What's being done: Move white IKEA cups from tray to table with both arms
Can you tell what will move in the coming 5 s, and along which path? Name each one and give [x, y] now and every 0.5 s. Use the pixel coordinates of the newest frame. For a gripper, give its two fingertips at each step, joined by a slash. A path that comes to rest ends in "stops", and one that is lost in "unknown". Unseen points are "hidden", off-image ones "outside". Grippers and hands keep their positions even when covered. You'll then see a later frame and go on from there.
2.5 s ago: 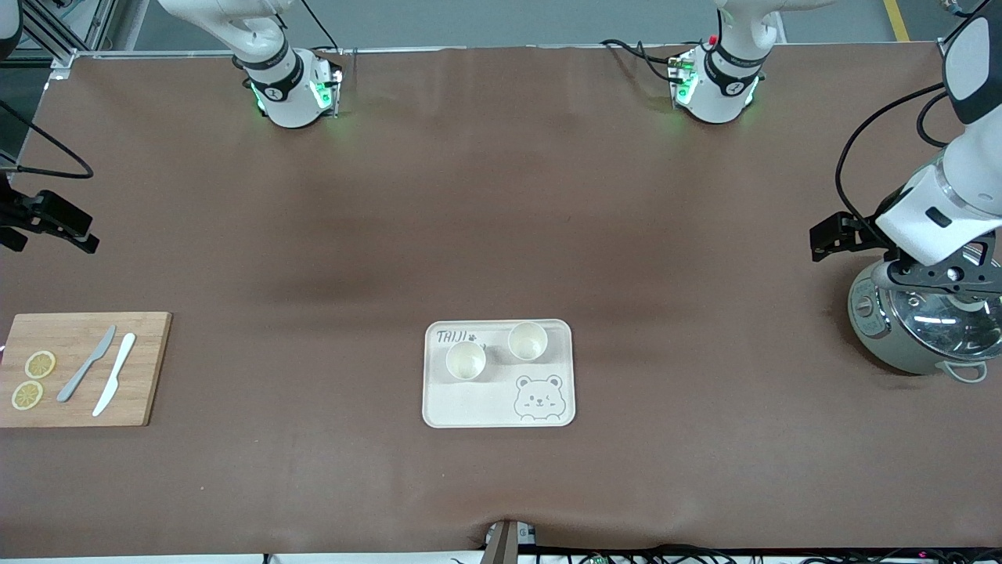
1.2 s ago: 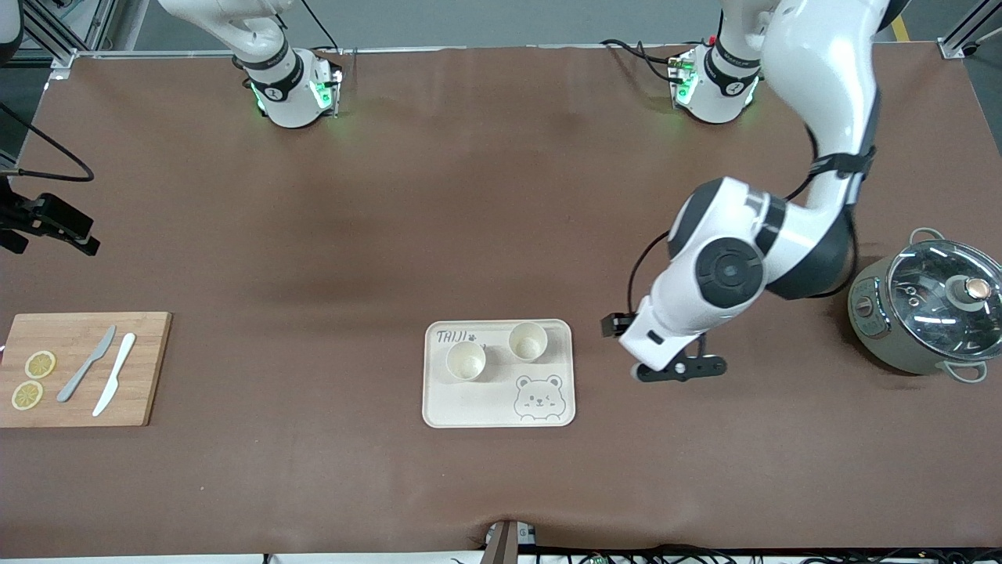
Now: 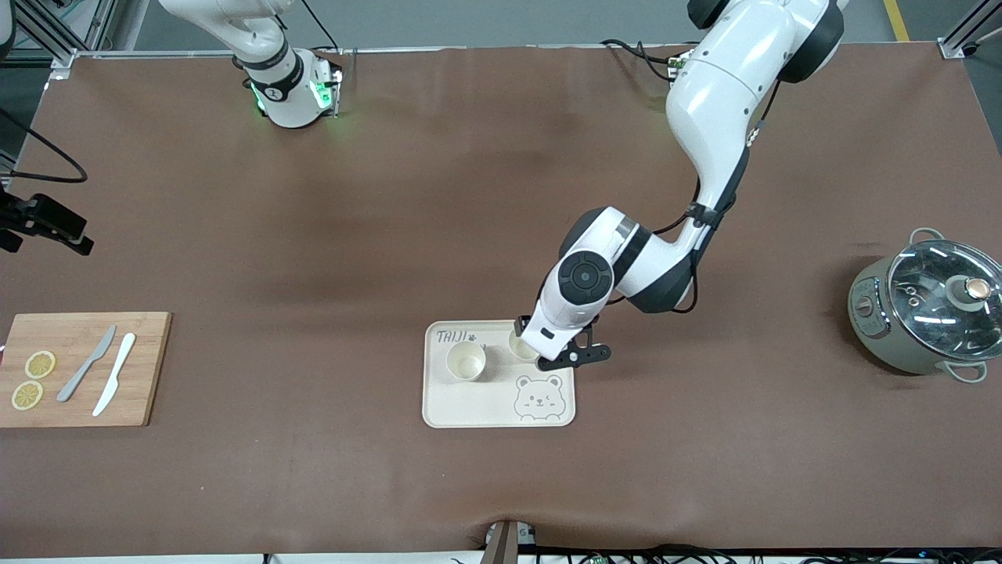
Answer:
white cup: [528, 340] [528, 340] [528, 340] [552, 340] [621, 319] [699, 292] [728, 273] [725, 263] [737, 267] stops
robot's left gripper: [529, 331]/[572, 323] [522, 345]/[562, 337] [535, 354]/[554, 349] [548, 354]/[550, 354] [644, 325]/[646, 324] [718, 301]/[720, 301] [746, 286]/[748, 286] [733, 272]/[735, 272] [750, 274]/[751, 274] [746, 283]/[748, 283] [729, 280]/[757, 285]

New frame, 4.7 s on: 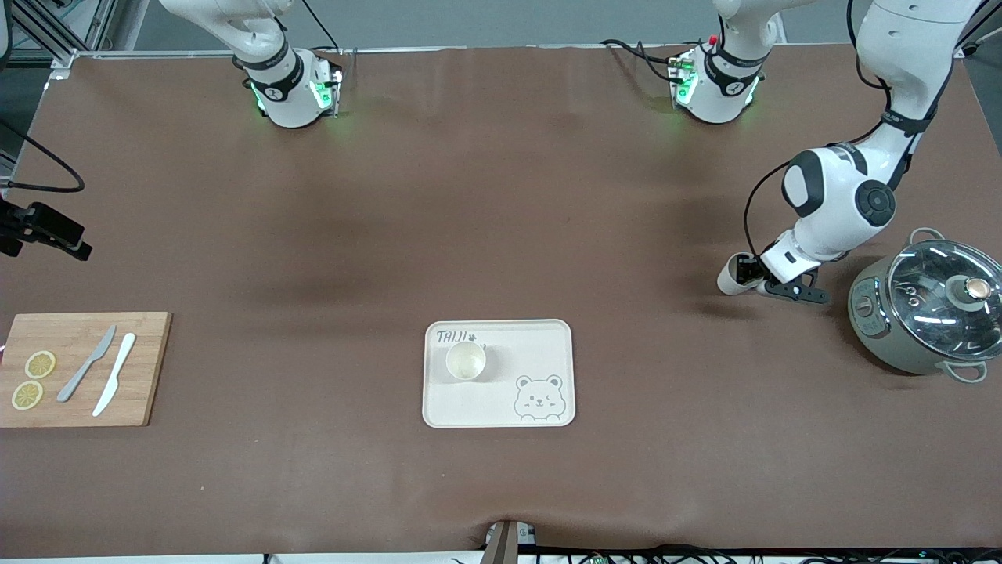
robot's left gripper: [740, 283]/[749, 284] [728, 275]/[763, 282] [745, 257]/[786, 265] [738, 283]/[784, 289] [722, 299]/[775, 299] [779, 278]/[841, 280] [848, 243]/[915, 243] [847, 240]/[914, 240] [840, 223]/[911, 225] [845, 210]/[914, 212] [841, 212]/[909, 214]
robot's right gripper: [21, 251]/[86, 255] [21, 251]/[86, 255] [23, 251]/[87, 254] [28, 253]/[92, 256] [106, 257]/[167, 259] [300, 280]/[352, 288] [409, 315]/[456, 321] [426, 345]/[470, 350] [425, 355]/[468, 360] [426, 357]/[468, 361] [434, 360]/[461, 362]

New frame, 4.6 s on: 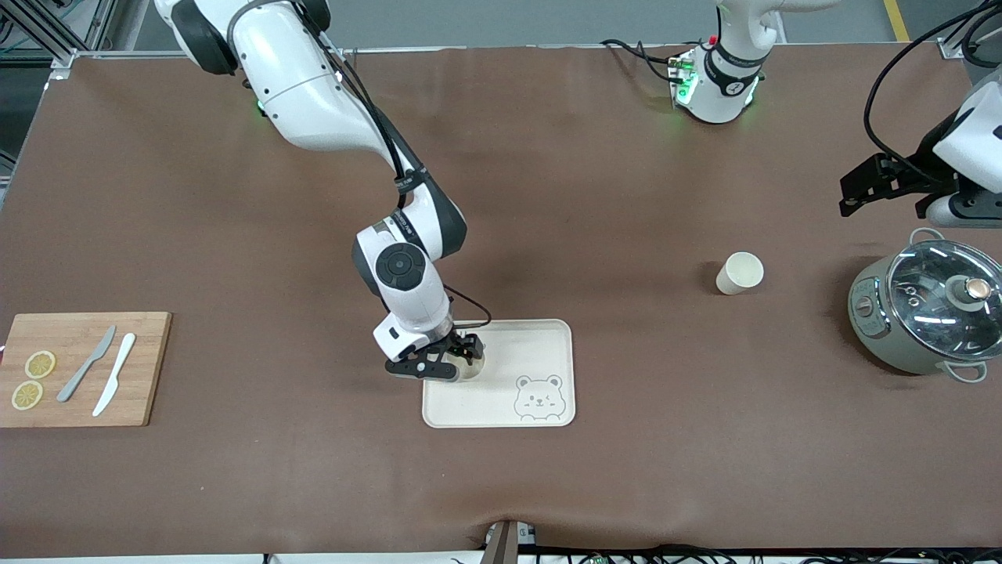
white cup: [465, 360] [465, 359] [465, 357] [391, 358] [254, 348] [206, 348] [239, 350] [267, 357] stops
robot's left gripper: [845, 211]/[914, 213] [839, 212]/[906, 214] [840, 212]/[907, 214] [836, 217]/[902, 219] [836, 216]/[904, 219] [844, 216]/[914, 228] [843, 215]/[914, 228] [835, 217]/[904, 225] [833, 220]/[901, 228] stops
robot's right gripper: [426, 357]/[468, 361] [438, 360]/[458, 362] [448, 362]/[450, 362] [385, 373]/[387, 373] [226, 351]/[228, 350] [180, 355]/[181, 354] [223, 355]/[225, 354] [250, 362]/[252, 362] [258, 367]/[260, 367] [232, 373]/[260, 366] [131, 356]/[182, 342]

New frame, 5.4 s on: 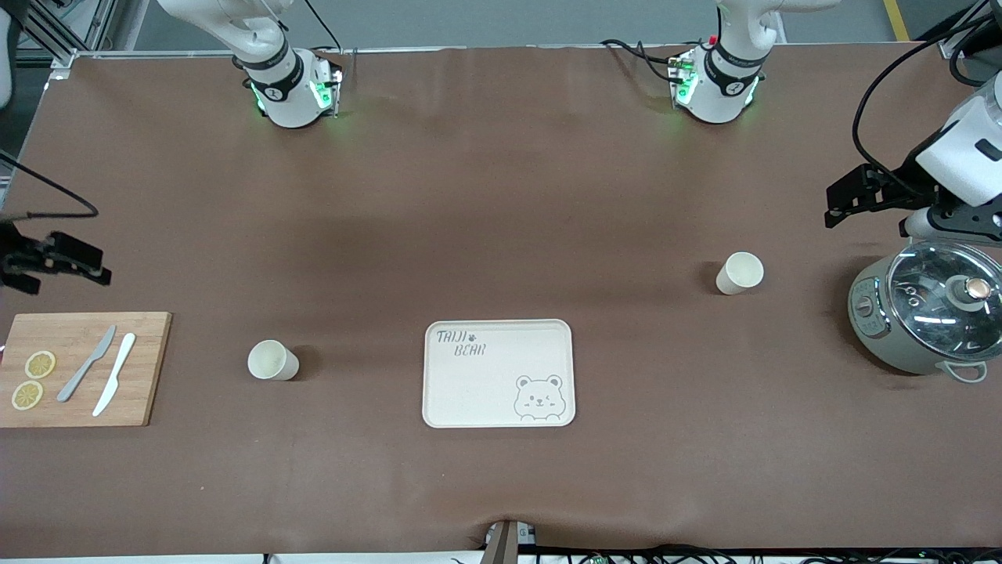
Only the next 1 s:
robot's right gripper: [44, 291]/[109, 282] [42, 259]/[107, 256] [36, 259]/[102, 257]

